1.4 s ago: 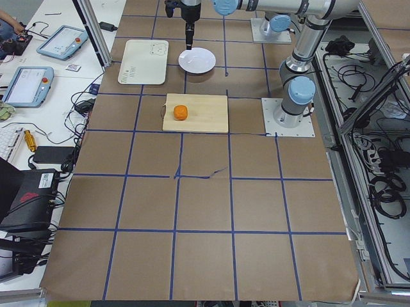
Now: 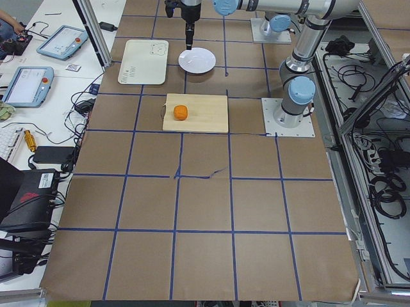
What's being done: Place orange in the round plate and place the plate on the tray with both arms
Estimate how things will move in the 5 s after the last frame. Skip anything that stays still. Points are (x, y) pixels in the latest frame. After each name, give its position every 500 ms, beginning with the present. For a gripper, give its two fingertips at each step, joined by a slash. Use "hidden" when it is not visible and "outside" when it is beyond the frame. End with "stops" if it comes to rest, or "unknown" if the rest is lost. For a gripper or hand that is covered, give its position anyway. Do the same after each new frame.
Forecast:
orange: (181, 113) (181, 113) (181, 113) (181, 113) (181, 113) (180, 111) (180, 110) (181, 92) (184, 68) (197, 56) (199, 55)
robot's left gripper: (190, 51)/(190, 38) (189, 51)/(189, 38) (186, 56)/(186, 43) (176, 84)/(176, 72) (179, 108)/(180, 96) (181, 118)/(183, 106) (179, 119)/(181, 110) (177, 103)/(176, 94) (187, 72)/(185, 63) (201, 60)/(198, 52) (200, 63)/(196, 52)

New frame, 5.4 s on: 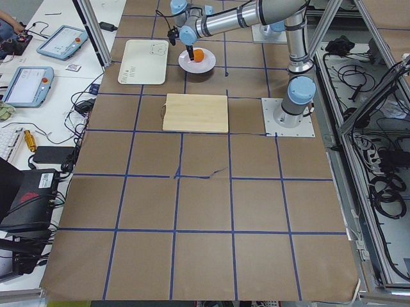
orange: (198, 56) (199, 57) (199, 57) (199, 57) (199, 57) (199, 58) (199, 60) (198, 61) (197, 61) (189, 58) (179, 53)
white round plate: (197, 60) (197, 60) (197, 60) (197, 60) (197, 60) (197, 60) (197, 60) (196, 61) (195, 62) (188, 57) (180, 50)
robot's left gripper: (192, 59)/(189, 48) (184, 49)/(183, 36) (187, 38)/(187, 26) (192, 43)/(192, 31) (197, 40)/(197, 28) stops
robot's right gripper: outside (191, 3)/outside (192, 30)/(193, 25) (194, 47)/(195, 42) (195, 52)/(196, 48) (196, 55)/(198, 51) (197, 59)/(201, 54) (196, 60)/(199, 56) (196, 59)/(197, 57) (195, 53)/(196, 53) (190, 48)/(190, 48)

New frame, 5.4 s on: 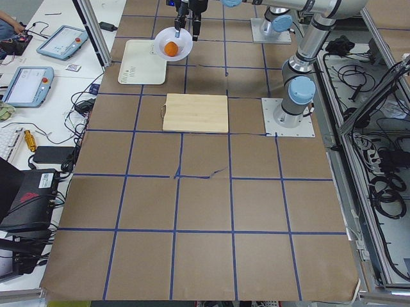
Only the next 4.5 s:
orange: (171, 49) (151, 48) (144, 52) (143, 55) (140, 58) (138, 57) stops
white round plate: (173, 44) (153, 43) (145, 47) (145, 51) (144, 54) stops
robot's right gripper: (180, 40)/(180, 40) (155, 36)/(156, 36) (149, 42)/(150, 42) (150, 49)/(150, 49) (148, 48)/(150, 48) (147, 40)/(153, 39) (153, 25)/(159, 20) (166, 6)/outside outside outside

